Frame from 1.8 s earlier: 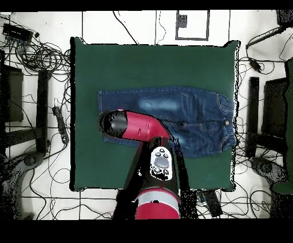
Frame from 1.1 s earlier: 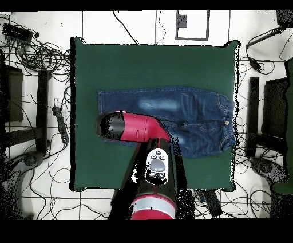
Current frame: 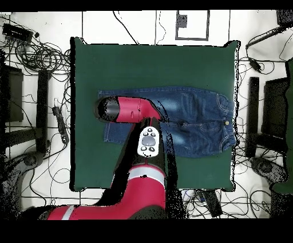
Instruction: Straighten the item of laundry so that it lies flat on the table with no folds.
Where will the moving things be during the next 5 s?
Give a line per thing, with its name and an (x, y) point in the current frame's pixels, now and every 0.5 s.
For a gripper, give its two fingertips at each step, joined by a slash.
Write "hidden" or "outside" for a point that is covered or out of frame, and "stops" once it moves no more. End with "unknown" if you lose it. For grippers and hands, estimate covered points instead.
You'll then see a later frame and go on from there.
gripper: (126, 110)/(126, 110) (115, 112)/(115, 112) (110, 115)/(110, 115) (115, 114)/(115, 114) (123, 114)/(123, 114) (127, 125)/(127, 125) (128, 129)/(128, 129) (127, 132)/(127, 132) (122, 132)/(122, 132) (106, 132)/(106, 132) (96, 131)/(96, 131)

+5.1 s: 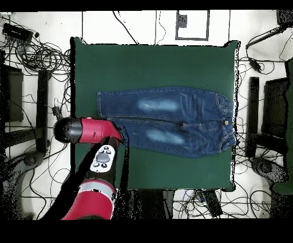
gripper: (98, 129)/(98, 129) (117, 121)/(117, 121) (129, 118)/(129, 118) (129, 122)/(129, 122) (131, 128)/(131, 128) (135, 130)/(135, 130) (135, 130)/(135, 130) (134, 130)/(134, 130) stops

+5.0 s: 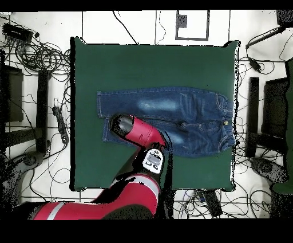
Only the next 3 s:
gripper: (132, 129)/(132, 129) (132, 129)/(132, 129) (130, 127)/(130, 127) (123, 123)/(123, 123) (121, 123)/(121, 123) (122, 125)/(122, 125) (115, 127)/(115, 127)

